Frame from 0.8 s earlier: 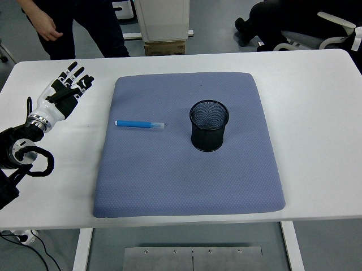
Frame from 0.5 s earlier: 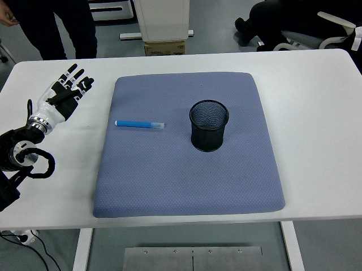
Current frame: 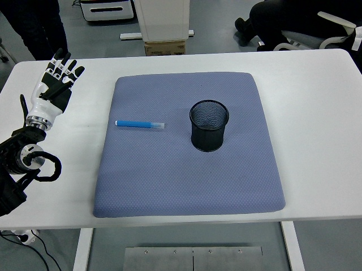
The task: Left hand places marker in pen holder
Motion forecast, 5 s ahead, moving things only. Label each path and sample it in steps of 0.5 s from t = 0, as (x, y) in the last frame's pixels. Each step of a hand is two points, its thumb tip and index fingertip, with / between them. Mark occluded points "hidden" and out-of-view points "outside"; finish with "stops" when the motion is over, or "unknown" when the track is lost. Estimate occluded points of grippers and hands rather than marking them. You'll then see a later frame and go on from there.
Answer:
black and white five-fingered robot hand: (84, 67)/(76, 60) (104, 69)/(95, 62) (121, 73)/(111, 59) (138, 96)/(129, 72) (131, 126)/(148, 87) (131, 136)/(157, 101) (130, 141)/(160, 109) (134, 141)/(159, 121) (139, 138)/(156, 129) (140, 135)/(153, 132) (139, 134)/(152, 133)

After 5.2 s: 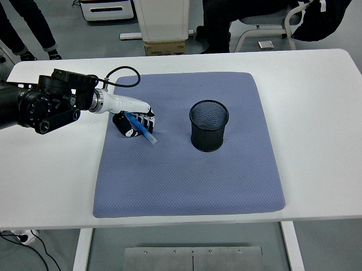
blue marker with translucent cap: (141, 128) (147, 117) (159, 96) (182, 78) (210, 75) (237, 84) (238, 99) (224, 113) (213, 123) (210, 126) (210, 125)
black and white five-fingered robot hand: (139, 133)/(152, 132) (144, 123)/(157, 121) (159, 103)/(171, 101) (181, 86)/(195, 83) (209, 84)/(224, 79) (234, 91)/(250, 84) (239, 102)/(254, 93) (240, 107)/(252, 94) (230, 89)/(231, 72) (174, 72)/(163, 60) (116, 65)/(102, 58)

